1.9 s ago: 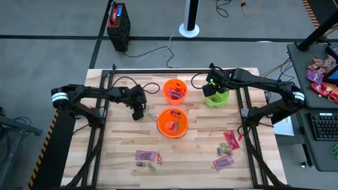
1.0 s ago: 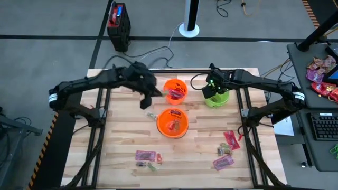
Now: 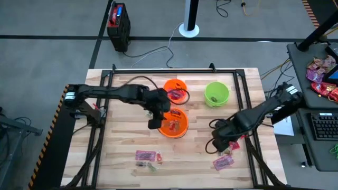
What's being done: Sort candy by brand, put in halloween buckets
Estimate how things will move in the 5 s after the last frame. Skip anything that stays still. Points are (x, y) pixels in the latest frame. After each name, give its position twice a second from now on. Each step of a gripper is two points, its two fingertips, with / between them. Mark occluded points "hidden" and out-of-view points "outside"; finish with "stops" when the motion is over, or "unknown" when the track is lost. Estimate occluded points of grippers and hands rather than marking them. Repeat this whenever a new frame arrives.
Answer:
green candy in clear wrapper: (152, 116) (152, 116) (152, 116) (152, 116) (152, 116) (152, 116) (151, 117) (149, 114) (160, 107) (169, 115) (170, 122)
yellow-green candy in clear wrapper: hidden hidden hidden hidden (183, 115) (173, 117) (173, 125) stops
robot's left gripper: (166, 113)/(165, 119) (147, 106)/(146, 112) (138, 103)/(137, 110) (137, 110)/(137, 117) (147, 118)/(147, 124) (149, 115)/(148, 121) (150, 112)/(150, 117) (148, 115)/(148, 116) (158, 100)/(158, 100) (165, 118)/(165, 118) (167, 117)/(167, 122)
robot's right gripper: (224, 145)/(230, 141) (224, 147)/(228, 142) (223, 148)/(225, 145) (214, 136)/(214, 135) (177, 111)/(178, 110) (174, 117)/(177, 113) (175, 117)/(179, 113) (177, 118)/(180, 114) (182, 118)/(185, 114) (217, 139)/(221, 135) (221, 150)/(226, 147)

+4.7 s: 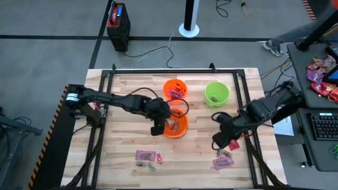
purple-pink candy packet: (146, 156) (146, 156) (146, 156) (146, 156) (146, 156) (146, 156) (147, 156) (148, 156) (147, 149) (145, 141) (152, 126)
robot's left gripper: (165, 119)/(165, 120) (166, 113)/(166, 120) (153, 97)/(154, 105) (141, 89)/(142, 96) (140, 102)/(141, 109) (135, 142)/(134, 149) (141, 156)/(141, 163) (141, 155)/(141, 162) (142, 152)/(142, 156) (137, 152)/(137, 152) (156, 96)/(156, 96)
robot's right gripper: (220, 144)/(225, 141) (221, 151)/(227, 148) (217, 152)/(223, 150) (216, 153)/(219, 152) (211, 142)/(211, 142) (213, 90)/(213, 90) (218, 88)/(220, 86) (214, 91)/(218, 88) (212, 93)/(217, 90) (212, 94)/(217, 91) (209, 92)/(214, 89)

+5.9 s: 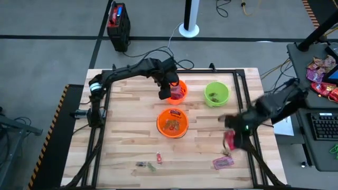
robot's left gripper: (169, 89)/(169, 90) (162, 90)/(163, 93) (143, 110)/(144, 114) (127, 140)/(128, 145) (136, 158)/(136, 162) (148, 161)/(147, 165) (147, 165)/(147, 169) (149, 166)/(149, 169) (152, 169)/(151, 173) (153, 170)/(153, 171) (151, 154)/(151, 154)
robot's right gripper: (235, 145)/(235, 140) (231, 157)/(232, 150) (226, 155)/(228, 148) (226, 154)/(227, 149) (218, 147)/(219, 145) (208, 100)/(209, 98) (212, 88)/(214, 87) (211, 93)/(215, 90) (210, 95)/(216, 90) (210, 95)/(216, 91) (207, 99)/(212, 95)

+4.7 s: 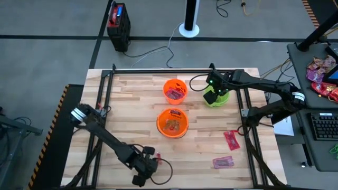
red candy packet: (231, 140) (231, 140) (231, 140) (231, 140) (231, 140) (228, 138) (216, 125) (189, 84) (176, 85) (175, 90) (175, 90)
small dark wrapped candy: hidden (141, 164) (141, 164) (141, 164) (141, 164) (141, 164) hidden hidden hidden hidden (166, 122)
robot's left gripper: (151, 170)/(151, 170) (159, 135)/(159, 135) (169, 120)/(169, 120) (167, 122)/(167, 124) (154, 127)/(153, 133) (135, 157)/(134, 164) (141, 161)/(140, 167) (142, 160)/(141, 166) (142, 161)/(142, 164) (144, 164)/(144, 166) (157, 132)/(157, 134)
robot's right gripper: (210, 95)/(216, 91) (209, 103)/(213, 99) (226, 135)/(231, 129) (228, 141)/(235, 136) (227, 141)/(233, 137) (228, 138)/(229, 137) (215, 127)/(215, 126) (187, 84)/(187, 84) (178, 84)/(178, 84) (177, 84)/(180, 81) (185, 89)/(187, 84)

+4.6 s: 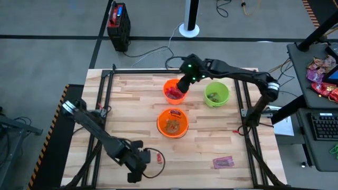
small dark wrapped candy: hidden (166, 122) (181, 95) (184, 96) (185, 95) (186, 95) hidden hidden hidden (215, 98) (215, 98)
robot's left gripper: (143, 163)/(143, 165) (164, 122)/(165, 124) (181, 94)/(182, 96) (184, 95)/(185, 97) (187, 96)/(188, 98) (183, 93)/(186, 100) (158, 102)/(161, 109) (141, 141)/(142, 148) (152, 150)/(156, 153) (156, 157)/(162, 159) (156, 157)/(157, 157)
robot's right gripper: (178, 84)/(181, 80) (186, 93)/(187, 87) (184, 105)/(185, 98) (182, 102)/(184, 96) (181, 100)/(181, 100) (186, 91)/(186, 91) (215, 86)/(215, 86) (213, 91)/(215, 90) (210, 89)/(215, 86) stops

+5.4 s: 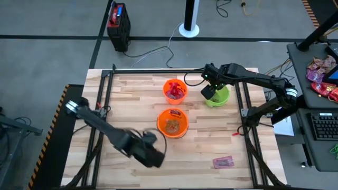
small red wrapped candy: hidden (168, 106) hidden (167, 122) stops
purple-pink candy packet: (223, 163) (223, 163) (223, 163) (223, 163) hidden hidden hidden (179, 81) (177, 86) (176, 90) (176, 90)
robot's left gripper: (155, 155)/(155, 155) (168, 112)/(168, 112) (166, 111)/(168, 115) (149, 101)/(151, 106) (136, 89)/(139, 95) (141, 92)/(143, 97) (143, 97)/(146, 103) (145, 98)/(148, 104) (146, 98)/(149, 103) (139, 92)/(141, 98) (133, 99)/(134, 104)
robot's right gripper: (209, 89)/(213, 85) (210, 93)/(214, 89) (215, 103)/(220, 100) (224, 149)/(226, 142) (224, 169)/(223, 161) (220, 167)/(220, 165) (194, 125)/(194, 125) (174, 72)/(174, 72) (172, 78)/(174, 76) (181, 78)/(183, 73) (196, 95)/(196, 89)

